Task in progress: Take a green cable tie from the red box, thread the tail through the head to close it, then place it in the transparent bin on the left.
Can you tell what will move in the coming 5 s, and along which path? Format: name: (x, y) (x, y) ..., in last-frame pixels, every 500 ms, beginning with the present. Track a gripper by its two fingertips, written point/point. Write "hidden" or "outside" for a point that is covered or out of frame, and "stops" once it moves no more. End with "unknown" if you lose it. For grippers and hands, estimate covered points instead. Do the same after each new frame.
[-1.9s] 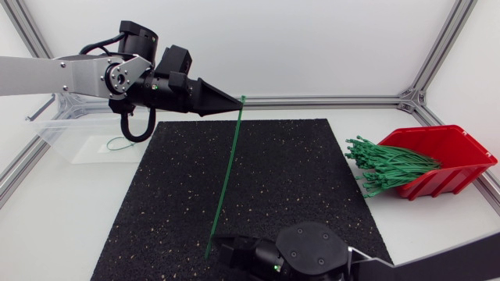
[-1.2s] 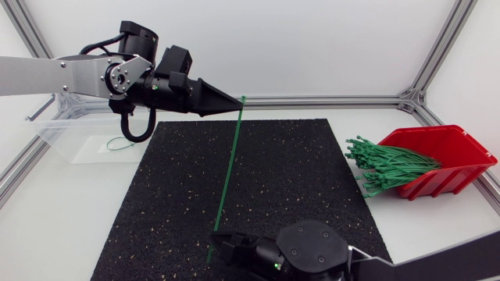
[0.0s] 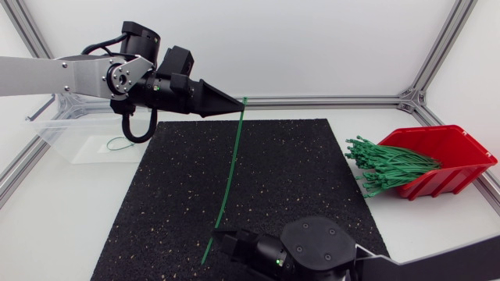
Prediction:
green cable tie: (229, 180) (228, 169) (229, 159) (240, 151) (241, 163) (245, 162) (237, 179) (239, 163) (241, 159) (242, 164) (248, 168)
robot's left gripper: (245, 110)/(245, 110) (232, 106)/(232, 106) (224, 115)/(224, 115) (227, 122)/(227, 122) (225, 124)/(225, 124) (225, 125)/(225, 125) (225, 138)/(225, 138) stops
robot's right gripper: (211, 231)/(211, 231) (200, 206)/(200, 206) (214, 211)/(214, 211) (244, 192)/(244, 192) (252, 203)/(252, 203) (258, 203)/(258, 203) (240, 209)/(240, 209) (234, 152)/(234, 152) (240, 156)/(240, 156) (243, 178)/(243, 178) (242, 183)/(242, 183)

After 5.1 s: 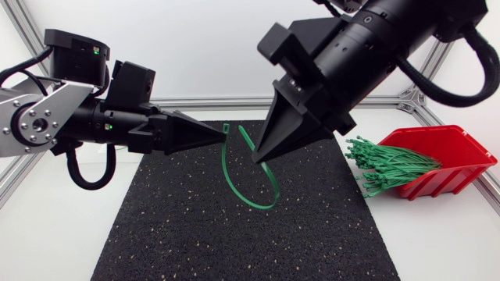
green cable tie: (249, 169) (243, 162) (234, 158) (244, 158) (251, 174) (247, 179) (232, 161) (219, 149) (215, 137) (215, 131) (215, 130)
robot's left gripper: (226, 141)/(226, 141) (228, 134)/(228, 134) (229, 133)/(229, 133) (228, 122)/(228, 122) (234, 132)/(235, 132) (225, 122)/(225, 122) (222, 118)/(222, 118) (210, 103)/(210, 103) (208, 101)/(208, 101) (205, 97)/(205, 97) (202, 95)/(202, 95)
robot's right gripper: (248, 169)/(248, 169) (235, 150)/(235, 150) (212, 136)/(212, 136) (217, 136)/(217, 136) (230, 161)/(230, 161) (222, 166)/(222, 166) (204, 153)/(204, 153) (174, 131)/(174, 131) (186, 107)/(186, 107) (182, 93)/(182, 93) (187, 97)/(187, 97)

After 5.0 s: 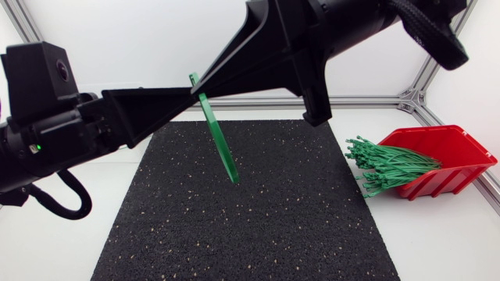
green cable tie: (215, 130) (214, 129) (214, 129) (215, 130) (218, 130) (220, 134) (216, 134) (215, 139) (227, 158) stops
robot's left gripper: (202, 95)/(202, 95) (200, 93)/(200, 93) (201, 93)/(201, 93) (206, 97)/(206, 97) (207, 96)/(207, 96) (211, 101)/(211, 101) (200, 95)/(200, 95) (206, 114)/(206, 114) (222, 131)/(222, 131) stops
robot's right gripper: (187, 97)/(187, 97) (187, 97)/(187, 97) (186, 97)/(186, 97) (184, 100)/(184, 100) (193, 91)/(193, 91) (192, 91)/(192, 91) (173, 85)/(201, 126) (201, 58)/(227, 107) (188, 87)/(208, 118) (202, 94)/(208, 104) (208, 103)/(209, 104)

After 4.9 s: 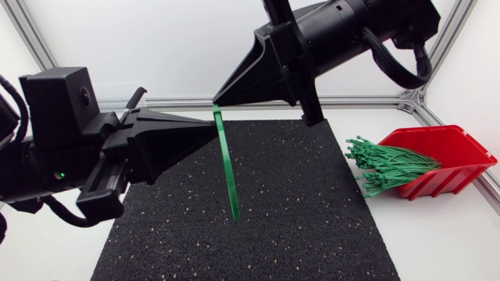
green cable tie: (227, 158) (238, 158) (234, 156) (206, 137) (139, 96) (45, 44) (63, 76) (99, 138) (109, 144) stops
robot's left gripper: (222, 131)/(223, 132) (228, 136)/(228, 136) (226, 140)/(226, 140) (207, 127)/(208, 127) (131, 90)/(132, 90) (29, 33)/(29, 33) (47, 63)/(48, 64) (58, 76)/(84, 79) (41, 60)/(77, 63) outside/(41, 17) outside/(34, 47)
robot's right gripper: (208, 103)/(209, 105) (206, 105)/(206, 106) (202, 102)/(203, 104) (246, 99)/(273, 131) (300, 110)/(335, 124) (335, 102)/(377, 112) (348, 113)/(393, 123) (352, 121)/(398, 129) (357, 118)/(403, 125) (392, 100)/(439, 104) (414, 107)/(465, 104)

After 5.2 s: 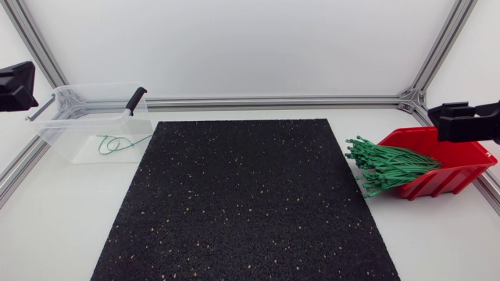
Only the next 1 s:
robot's left gripper: outside/(36, 62) (4, 110)/(56, 107) (42, 157)/(87, 156)
robot's right gripper: (423, 111)/(475, 108) (426, 135)/(482, 130) (414, 154)/(467, 150)

